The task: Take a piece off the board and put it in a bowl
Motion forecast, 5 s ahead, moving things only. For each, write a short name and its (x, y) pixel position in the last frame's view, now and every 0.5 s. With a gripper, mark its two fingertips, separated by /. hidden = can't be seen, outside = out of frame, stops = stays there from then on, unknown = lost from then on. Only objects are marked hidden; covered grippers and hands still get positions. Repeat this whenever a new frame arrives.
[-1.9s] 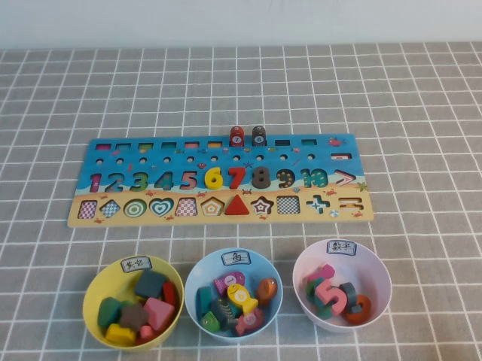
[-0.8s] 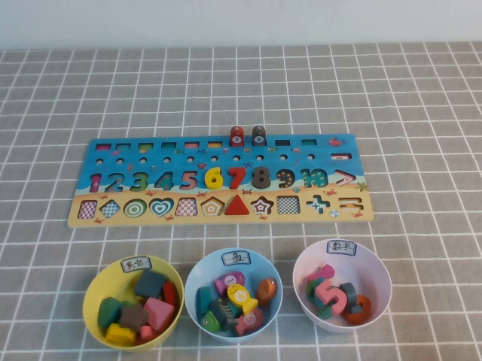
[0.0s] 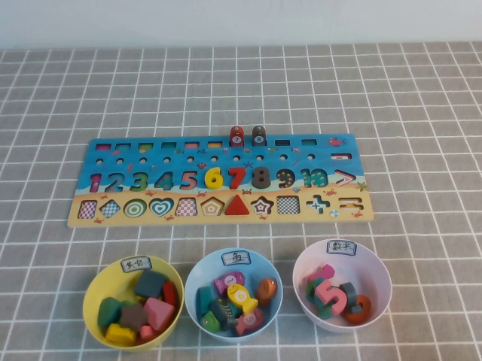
robot's right gripper: outside (475, 297)/(475, 297) (413, 233)/(413, 233) (331, 208)/(331, 208) (261, 205)/(263, 205) (223, 201)/(248, 199) (227, 193)/(252, 193) (223, 204)/(248, 203) (225, 205)/(250, 204) (225, 211)/(249, 210) (225, 212)/(249, 210)

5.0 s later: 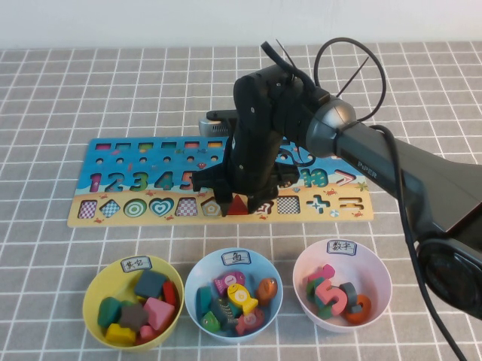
robot's right gripper: (225, 212)/(249, 210) (227, 212)/(247, 210) (231, 205)/(247, 203) (222, 205)/(250, 202) (221, 207)/(251, 205) (224, 212)/(254, 210) (227, 212)/(252, 211) (226, 212)/(252, 210) (225, 208)/(252, 206) (217, 201)/(244, 198) (216, 206)/(243, 203)

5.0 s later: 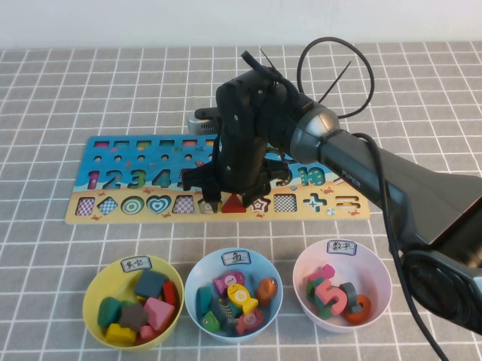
red triangle piece: (233, 204) (233, 204) (233, 204) (233, 204) (233, 204) (233, 204) (233, 204) (233, 204) (233, 204) (228, 190) (222, 185)
robot's right gripper: (216, 206)/(243, 203) (216, 206)/(243, 202) (215, 202)/(241, 196) (215, 204)/(240, 195) (220, 213)/(244, 203) (221, 213)/(243, 204) (222, 213)/(240, 205) (223, 212)/(239, 206) (222, 211)/(239, 204) (218, 195)/(235, 188) (211, 194)/(231, 186)

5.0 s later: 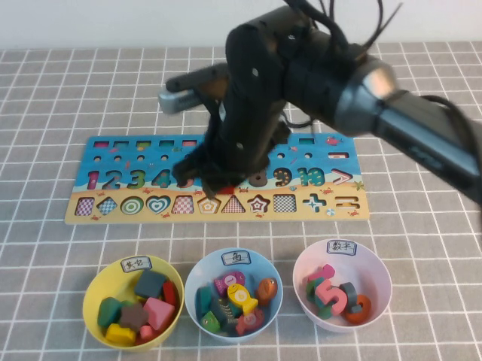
red triangle piece: (222, 185) (184, 260) (151, 320) (147, 312) (156, 309) (158, 310) stops
robot's right gripper: (211, 194)/(231, 186) (202, 292)/(225, 280) (118, 328)/(143, 317) (126, 316)/(150, 305) (136, 317)/(159, 306) (130, 313)/(160, 299) (192, 306)/(197, 303) (292, 277)/(292, 277) (412, 331)/(412, 331) (444, 296)/(444, 295) outside

